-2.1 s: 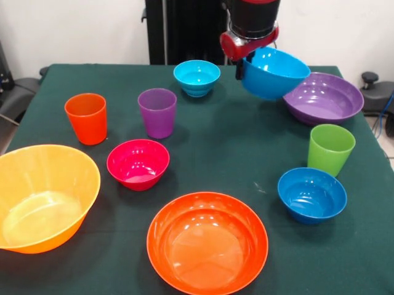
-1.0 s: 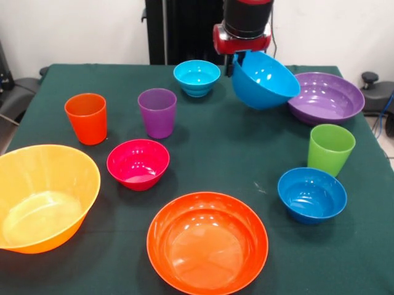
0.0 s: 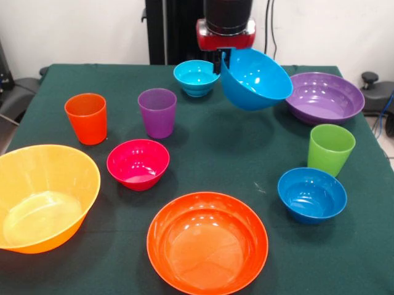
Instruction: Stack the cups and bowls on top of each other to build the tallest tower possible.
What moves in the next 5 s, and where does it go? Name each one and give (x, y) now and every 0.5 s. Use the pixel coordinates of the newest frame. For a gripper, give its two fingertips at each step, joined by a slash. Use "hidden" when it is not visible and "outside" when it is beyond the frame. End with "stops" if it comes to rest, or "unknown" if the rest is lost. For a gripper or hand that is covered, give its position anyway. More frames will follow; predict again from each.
large blue bowl: (255, 79) (249, 80) (244, 98) (233, 133) (209, 165) (204, 167) (205, 165) (207, 158) (197, 147) (175, 139) (157, 135)
shallow orange bowl: (207, 244) (207, 244) (207, 244) (207, 247) (204, 254) (203, 258) stops
gripper: (224, 74)/(224, 74) (213, 72)/(213, 72) (210, 90)/(210, 90) (193, 139)/(193, 139) (169, 170)/(169, 170) (164, 171)/(164, 171) (167, 165)/(167, 165) (172, 151)/(172, 151) (157, 141)/(157, 141) (134, 130)/(134, 130) (119, 131)/(119, 131)

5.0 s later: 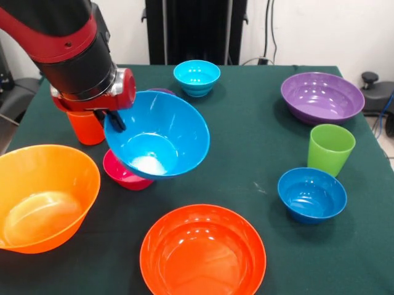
large blue bowl: (157, 135) (147, 135) (136, 126) (129, 111) (129, 109) (133, 117) (135, 119) (135, 120) (137, 123) (139, 128) (134, 132)
gripper: (118, 132)/(118, 132) (108, 131)/(108, 131) (99, 121)/(99, 121) (92, 105)/(92, 105) (95, 108)/(95, 108) (99, 118)/(99, 118) (101, 118)/(101, 118) (101, 119)/(101, 119) (102, 124)/(102, 124) (106, 130)/(106, 130) (114, 134)/(95, 135)

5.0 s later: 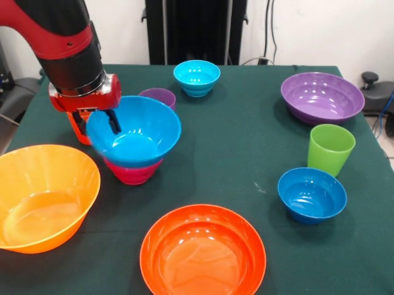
large blue bowl: (134, 132) (128, 141) stops
gripper: (112, 134)/(97, 135) (114, 135)/(92, 136) (114, 134)/(91, 136) (106, 132)/(82, 133) (105, 114)/(80, 115) (102, 110)/(76, 111) (105, 92)/(78, 93) (110, 56)/(83, 56) (128, 51)/(100, 51) (160, 69)/(133, 71) (182, 77)/(157, 79)

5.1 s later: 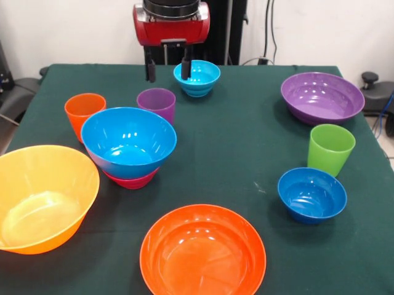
gripper: (183, 78)/(157, 80) (179, 82)/(153, 83) (173, 85)/(149, 85) (179, 92)/(156, 93) (187, 102)/(165, 103) (184, 105)/(163, 105) (182, 103)/(161, 102) (187, 101)/(166, 101) (192, 96)/(171, 96) (192, 95)/(172, 94) (194, 104)/(173, 104)

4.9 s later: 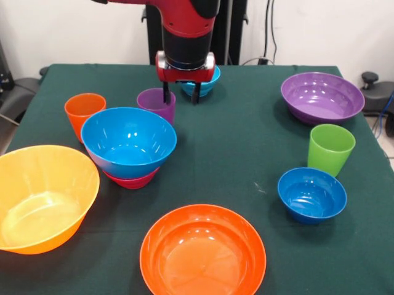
large blue bowl: (129, 143) (129, 143) (129, 143) (129, 143) (129, 143) (129, 143) (129, 143) (130, 143) (136, 157) (146, 199) (142, 209)
purple cup: (157, 113) (157, 113) (157, 113) (155, 112) (146, 106) (145, 106) (146, 106) (153, 98) (161, 103) (159, 112) (158, 124)
pink bowl: (131, 164) (131, 164) (131, 164) (131, 164) (131, 164) (131, 164) (131, 164) (131, 165) hidden (139, 183) (137, 183)
gripper: (193, 103)/(173, 103) (194, 108)/(174, 108) (184, 103)/(164, 102) (176, 101)/(157, 99) (164, 102)/(164, 102) (164, 104)/(164, 104) (165, 98)/(165, 98) (174, 90)/(174, 90) (185, 94)/(185, 94) (183, 104)/(183, 104) (179, 122)/(179, 122)

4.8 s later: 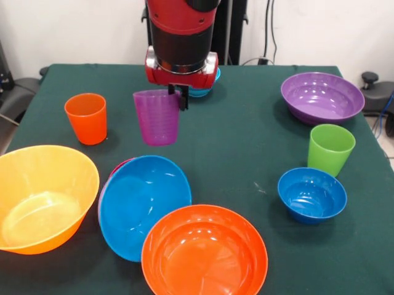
large blue bowl: (145, 208) (139, 211) (137, 213) (135, 215) (135, 214) (135, 214) (135, 214) (134, 206) (134, 204) (134, 207) (134, 210)
purple cup: (157, 117) (159, 132) (171, 135) (182, 148) (189, 165) (179, 181) (158, 182) (146, 184) (151, 187) (163, 184) (168, 168)
pink bowl: (137, 183) hidden hidden (136, 181) (136, 182) (136, 182) (136, 182) hidden (135, 178) (130, 177) (127, 177)
shallow orange bowl: (205, 259) (207, 258) (207, 258) (207, 258) (207, 258) (207, 258) (207, 258) (215, 257) (217, 257) (219, 258) (220, 259)
gripper: (180, 109)/(180, 109) (182, 126)/(182, 126) (192, 127)/(192, 127) (206, 138)/(206, 138) (217, 157)/(217, 157) (208, 174)/(208, 174) (183, 178)/(183, 178) (169, 179)/(169, 179) (172, 184)/(172, 184) (185, 184)/(185, 184) (193, 170)/(193, 170)

